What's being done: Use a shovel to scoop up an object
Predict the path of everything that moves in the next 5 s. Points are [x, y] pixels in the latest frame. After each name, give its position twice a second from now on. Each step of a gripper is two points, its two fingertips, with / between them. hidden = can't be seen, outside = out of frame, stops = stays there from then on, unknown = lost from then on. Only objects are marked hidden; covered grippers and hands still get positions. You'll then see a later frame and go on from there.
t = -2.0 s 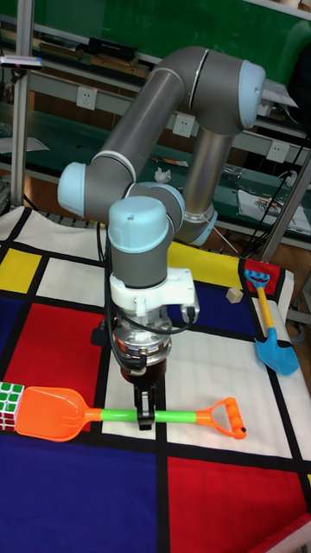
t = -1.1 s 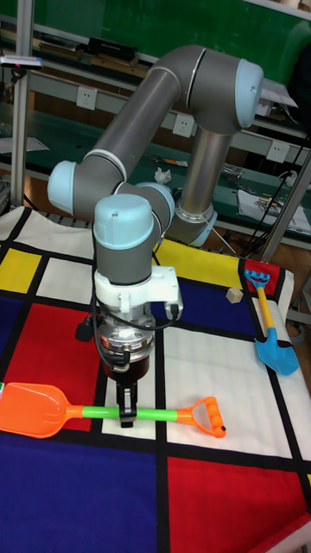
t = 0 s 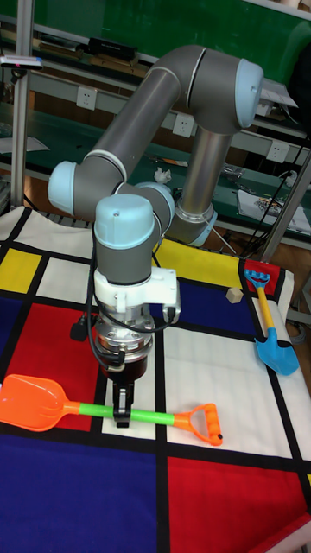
orange toy shovel with green shaft: [106, 411] [110, 407] [115, 403] [119, 397] [124, 384] [149, 380] [164, 379] [171, 380] [177, 380] [180, 379] [181, 378]
black two-finger gripper: [122, 425]/[123, 415] [127, 421]/[128, 410] [132, 417]/[133, 406] [137, 411]/[138, 400] [142, 398]/[143, 388] [163, 393]/[164, 383] [175, 392]/[176, 382] [181, 392]/[183, 382] [186, 392]/[188, 382] [189, 391]/[191, 381] [189, 390]/[191, 380]

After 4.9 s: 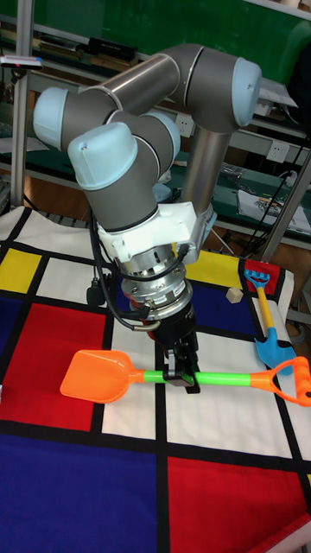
orange toy shovel with green shaft: [183, 378] [174, 379] [172, 379] [170, 379] [167, 380] [163, 381] [162, 381] [159, 381] [153, 381] [149, 380] [145, 379]
black two-finger gripper: [191, 390]/[193, 380] [183, 391]/[185, 381] [181, 391]/[183, 381] [179, 392]/[181, 381] [176, 392]/[179, 382] [173, 394]/[176, 383] [172, 394]/[174, 384] [170, 394]/[172, 384] [164, 394]/[167, 384] [161, 394]/[163, 384] [156, 393]/[159, 383]

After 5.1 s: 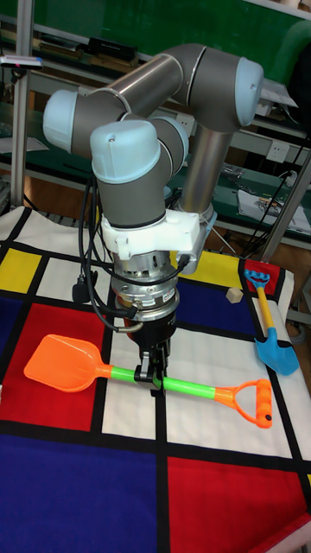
orange toy shovel with green shaft: [144, 379] [152, 383] [158, 391] [160, 405] [152, 406] [143, 408] [135, 409] [126, 409] [119, 410] [111, 411] [107, 412]
black two-finger gripper: [155, 393]/[158, 383] [163, 397]/[165, 387] [169, 404]/[170, 394] [172, 416]/[173, 406] [164, 418]/[165, 408] [155, 420]/[157, 409] [147, 421]/[149, 410] [139, 421]/[141, 410] [131, 422]/[133, 411] [124, 423]/[126, 412] [119, 423]/[122, 413]

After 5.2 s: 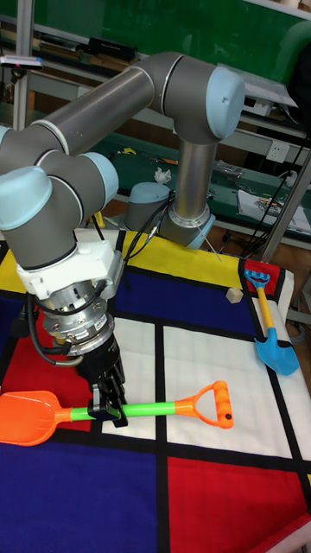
orange toy shovel with green shaft: [105, 413] [104, 413] [91, 414] [79, 415] [72, 413] [68, 410] [66, 410] [63, 410] [56, 411] [51, 413] [50, 415]
Rubik's cube: [0, 404] hidden hidden [0, 395] [0, 394] [0, 392] [0, 392] [0, 393] [0, 395] [0, 397] [0, 399]
black two-finger gripper: [118, 424]/[121, 413] [116, 424]/[119, 413] [105, 426]/[107, 415] [93, 427]/[96, 416] [87, 426]/[90, 415] [83, 423]/[87, 412] [80, 422]/[84, 412] [77, 423]/[81, 413] [69, 425]/[73, 414] [63, 427]/[68, 417] [61, 429]/[66, 418]

